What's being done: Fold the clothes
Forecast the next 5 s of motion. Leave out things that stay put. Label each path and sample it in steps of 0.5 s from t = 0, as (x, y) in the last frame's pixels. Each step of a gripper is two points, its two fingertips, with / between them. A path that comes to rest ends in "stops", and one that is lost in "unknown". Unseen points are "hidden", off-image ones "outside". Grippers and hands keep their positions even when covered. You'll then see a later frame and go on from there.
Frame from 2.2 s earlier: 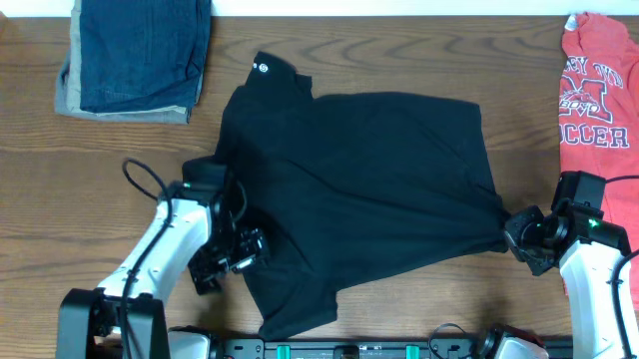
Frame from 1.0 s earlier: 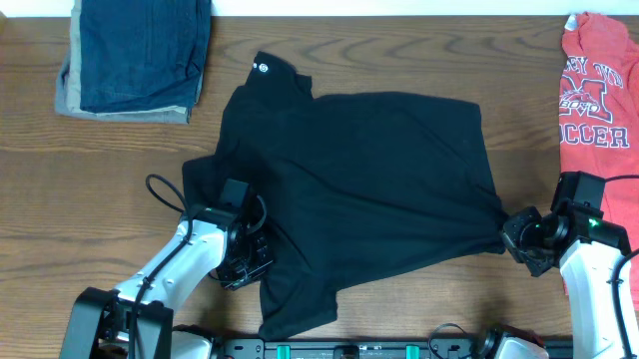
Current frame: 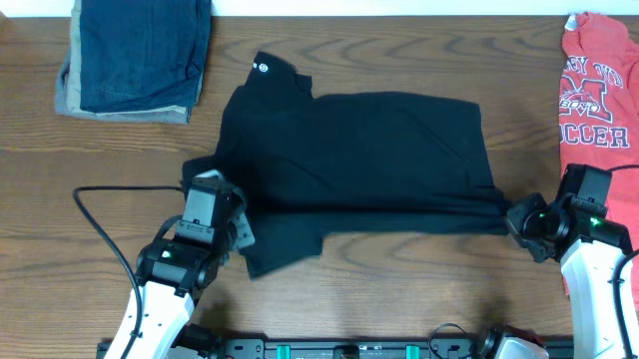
black t-shirt: (341, 166) (341, 154) (341, 154) (339, 154) (339, 154) (338, 154) (333, 156) (332, 157) (332, 157) (325, 159) (309, 165)
robot's left gripper: (235, 220)/(236, 219) (227, 180)/(228, 180) (229, 176)/(231, 176) (224, 173)/(236, 169) (194, 204)/(229, 191) (222, 228)/(226, 226) (195, 234)/(197, 233) (161, 219)/(162, 218) (223, 206)/(224, 205) (241, 216)/(242, 215) (227, 222)/(228, 222)
robot's right gripper: (512, 222)/(512, 223) (519, 197)/(519, 197) (513, 180)/(513, 180) (485, 159)/(504, 181) (491, 150)/(524, 182) (481, 172)/(485, 175) (470, 190)/(472, 191) (456, 190)/(466, 196) (451, 187)/(467, 196) (451, 188)/(467, 198) (443, 187)/(476, 207)

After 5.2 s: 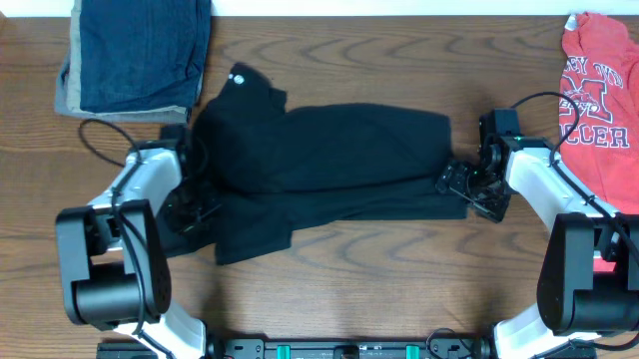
black t-shirt: (303, 168) (283, 177) stops
robot's left gripper: (205, 230)/(206, 229) (171, 242)/(172, 242) (171, 241)/(194, 226) (200, 273)/(221, 258) (212, 263)/(213, 262) (210, 275)/(211, 274) (206, 255)/(207, 254) (202, 203)/(203, 202) (199, 178)/(200, 177) (189, 168)/(205, 156) (182, 207)/(220, 179)

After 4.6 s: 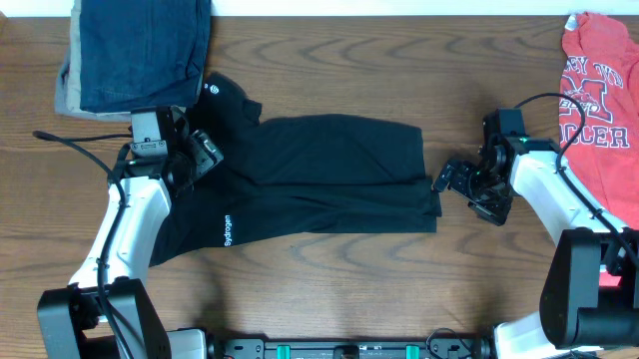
robot's left gripper: (181, 172)/(213, 148) (183, 216)/(221, 188) (182, 231)/(221, 203) (180, 233)/(219, 206) (180, 233)/(218, 206) (180, 233)/(218, 206) (180, 233)/(218, 206) (180, 233)/(218, 205) (188, 229)/(213, 214) (221, 233)/(225, 230) (215, 229)/(220, 226)
robot's right gripper: (438, 190)/(478, 214) (429, 191)/(465, 212) (406, 203)/(435, 214) (407, 202)/(432, 211) (410, 198)/(427, 204) (415, 186)/(415, 186) (420, 160)/(420, 160) (403, 141)/(440, 154) (413, 173)/(422, 176) (406, 200)/(408, 200) (410, 199)/(410, 199)

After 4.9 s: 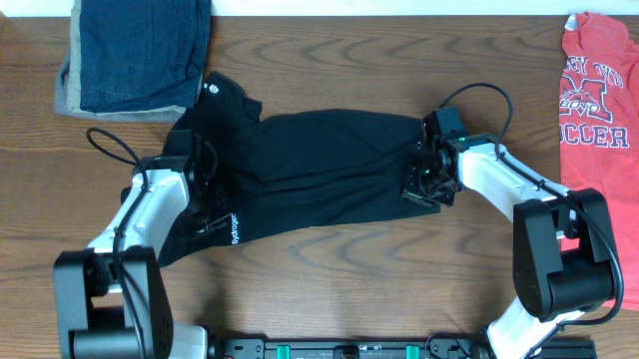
black t-shirt: (286, 172) (291, 177) (305, 192) (310, 197) stops
robot's left gripper: (215, 228)/(220, 225) (216, 240)/(221, 238) (210, 262)/(212, 261) (196, 232)/(218, 218) (253, 220)/(274, 210) (262, 216)/(277, 208) (268, 199)/(275, 195) (267, 169)/(285, 160) (248, 97)/(279, 87) (204, 90)/(239, 85) (205, 114)/(239, 112)
robot's right gripper: (409, 198)/(409, 198) (424, 209)/(424, 209) (460, 247)/(460, 247) (459, 210)/(494, 227) (444, 204)/(475, 218) (443, 207)/(474, 219) (443, 207)/(473, 218) (443, 207)/(473, 219) (443, 206)/(477, 219) stops

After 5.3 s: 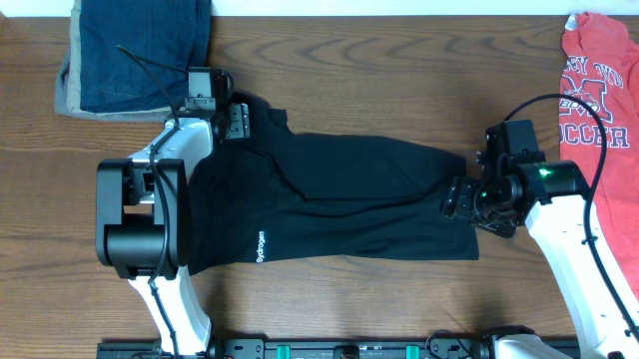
robot's left gripper: (207, 120)/(240, 118) (225, 120)/(226, 120) (219, 114)/(221, 114) (219, 122)/(221, 122) (219, 124)/(221, 123) (220, 124)/(221, 123) (221, 118)/(222, 118) (219, 133)/(220, 133) (217, 142)/(219, 142) stops
robot's right gripper: (443, 208)/(478, 221) (446, 202)/(476, 213) (468, 158)/(497, 167) (451, 137)/(477, 142) (444, 150)/(467, 153) (443, 151)/(450, 152) (456, 154)/(456, 154) (469, 147)/(469, 147) (460, 135)/(490, 144) (446, 149)/(467, 155) (432, 151)/(455, 156)

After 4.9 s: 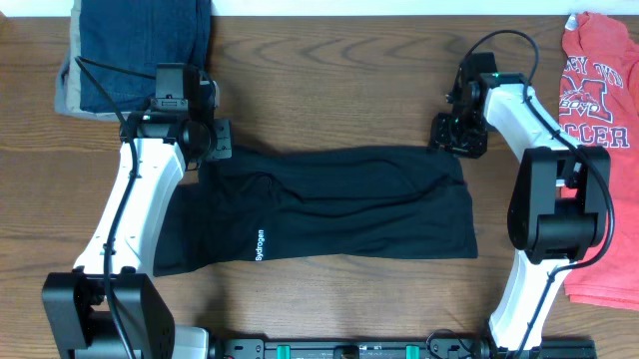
black t-shirt: (313, 205) (313, 205) (313, 205) (313, 208) (315, 215) (316, 222) (316, 228) stops
robot's left gripper: (217, 142)/(219, 142) (217, 142)/(218, 142) (217, 142)/(219, 142) (215, 134)/(216, 134) (215, 163)/(216, 163) (215, 186)/(216, 186) (221, 213)/(223, 213) (205, 239)/(235, 234) (204, 230)/(237, 223) (257, 217)/(261, 217) (258, 239)/(259, 239)
robot's right gripper: (431, 148)/(454, 153) (439, 153)/(465, 158) (446, 156)/(446, 156) (465, 162)/(465, 162) (479, 154)/(479, 154) (490, 177)/(490, 177) (480, 212)/(480, 212) (460, 228)/(500, 237) (448, 207)/(495, 219) (411, 216)/(419, 217) (419, 240)/(429, 242)

